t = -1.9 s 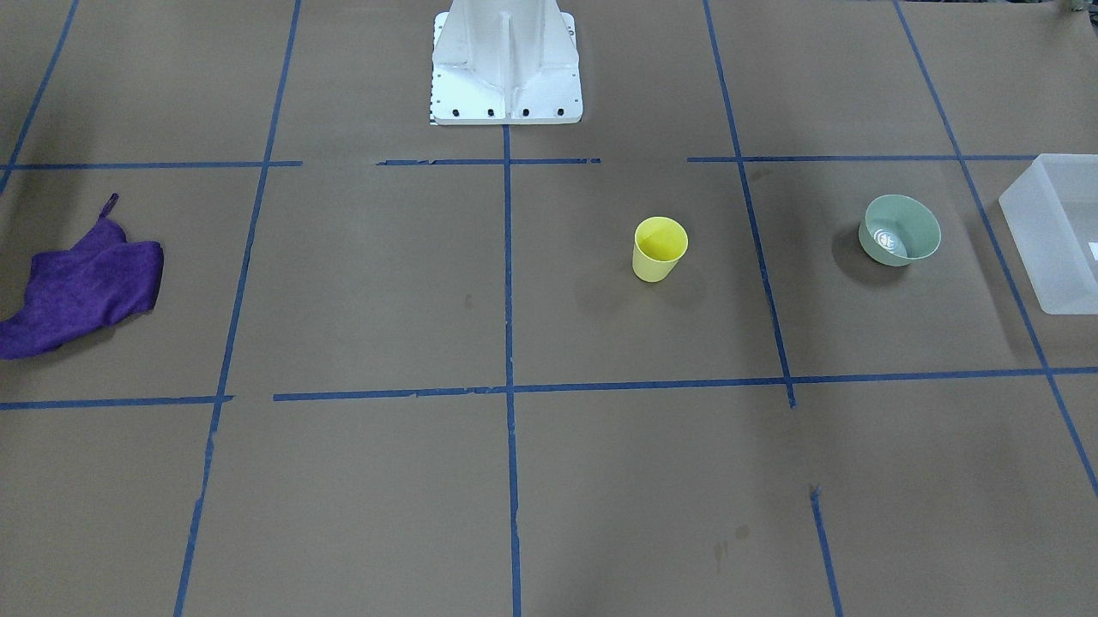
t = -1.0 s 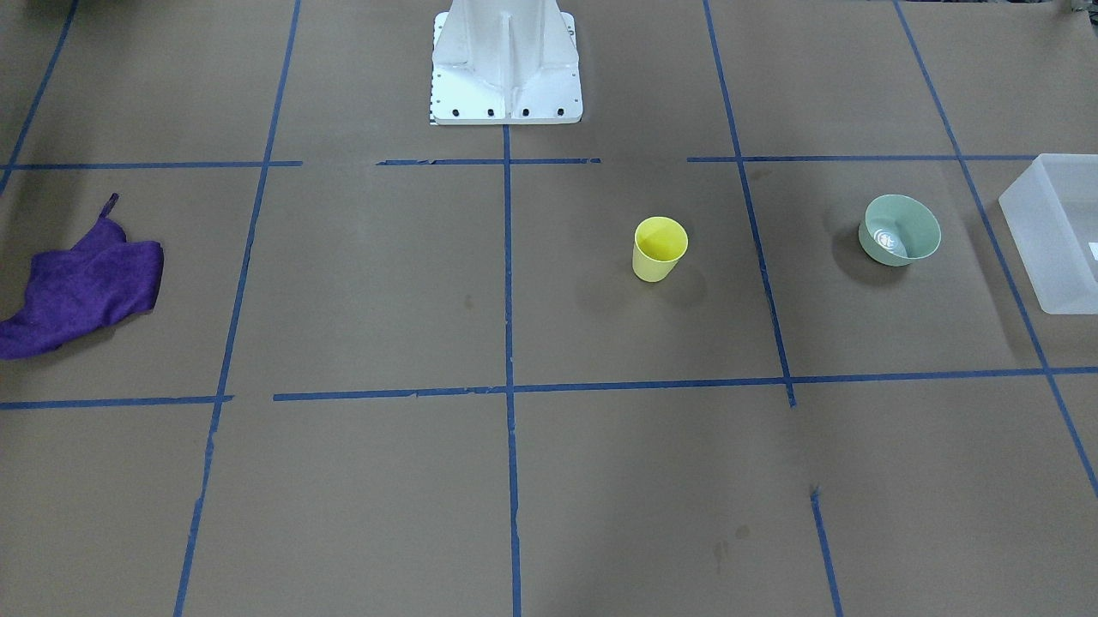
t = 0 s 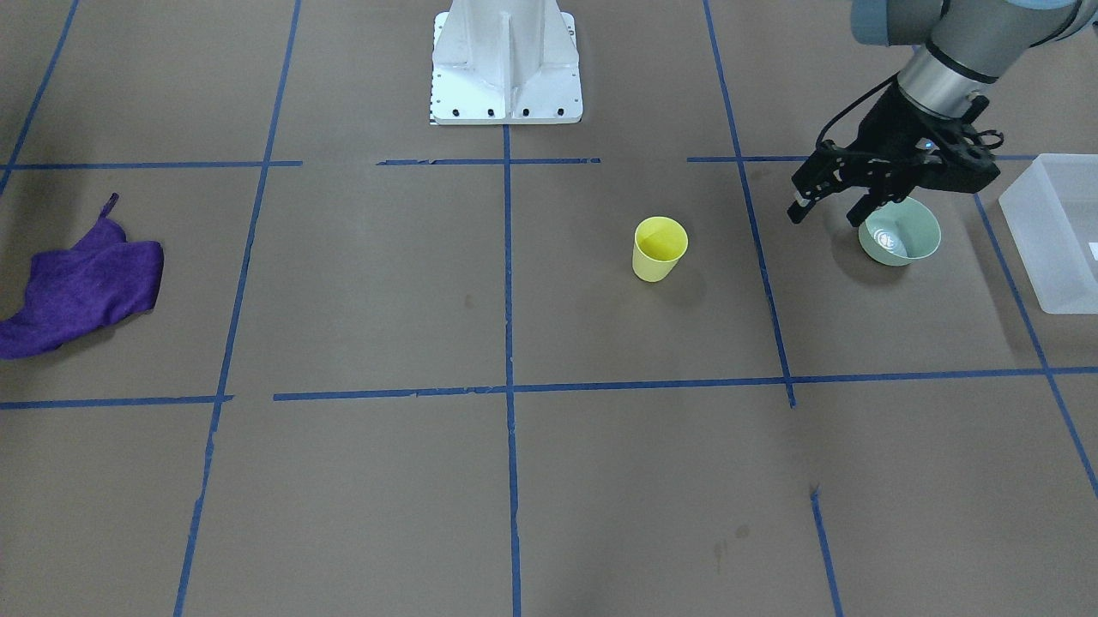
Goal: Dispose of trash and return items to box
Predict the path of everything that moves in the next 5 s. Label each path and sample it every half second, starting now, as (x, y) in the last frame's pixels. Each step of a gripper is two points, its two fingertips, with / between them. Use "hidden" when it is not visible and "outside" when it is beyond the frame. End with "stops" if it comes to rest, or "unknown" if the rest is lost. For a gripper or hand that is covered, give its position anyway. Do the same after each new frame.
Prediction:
yellow cup: (659, 249) (659, 249) (659, 249) (658, 248) (656, 248) (655, 247) (665, 248) (690, 249) (715, 251) (747, 254) (789, 259)
robot's left gripper: (849, 225)/(793, 221) (756, 222)/(701, 222) (728, 235)/(675, 239) (710, 238)/(663, 241) (700, 244)/(662, 246) (680, 246)/(678, 246) (680, 235)/(678, 235) (703, 233)/(701, 233) (737, 244)/(735, 244) (771, 249)/(769, 249) (809, 254)/(807, 255)
robot's right gripper: outside outside outside outside outside outside outside (69, 299)/(2, 301) (96, 316)/(31, 320) (118, 310)/(54, 315) (123, 307)/(65, 311)

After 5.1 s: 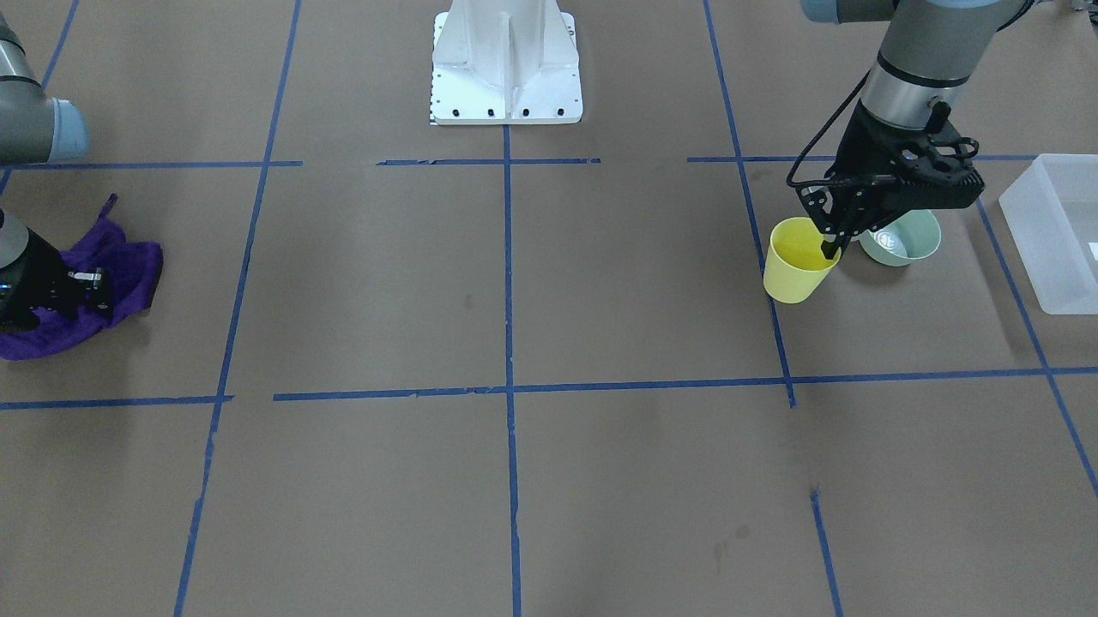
yellow cup: (799, 260) (901, 256) (1002, 251) hidden hidden hidden hidden (1095, 257) stops
robot's left gripper: (827, 256)/(824, 256) (860, 259)/(858, 259) (1005, 253)/(1003, 253) outside outside outside outside outside outside outside/(1053, 219) outside/(1030, 227)
robot's right gripper: (118, 309)/(75, 312) (98, 311)/(94, 311) (60, 293)/(55, 293) (22, 267)/(17, 267) outside outside outside outside outside outside outside

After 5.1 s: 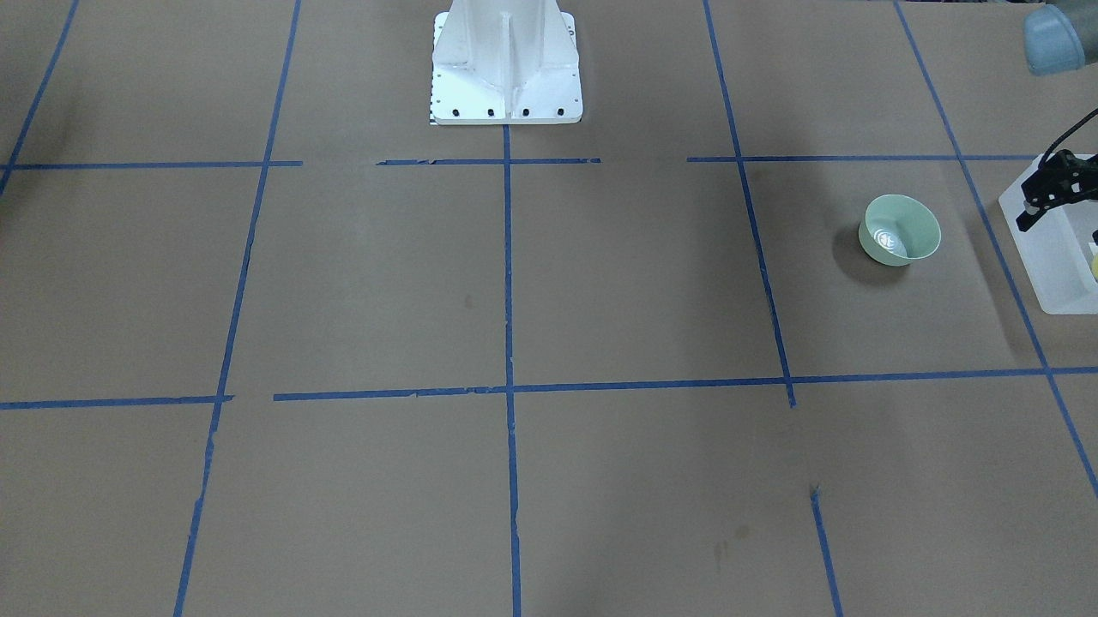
pale green bowl: (899, 230) (899, 230) (899, 230) (899, 230) (910, 223) (922, 216) (934, 210) hidden hidden hidden hidden
robot's left gripper: (1093, 243)/(1022, 229) (1025, 241)/(965, 229) (988, 238)/(934, 229) (962, 236)/(916, 229) (934, 237)/(921, 235) (917, 228)/(915, 228) (959, 217)/(958, 216) (1073, 218)/(1072, 217) outside outside outside

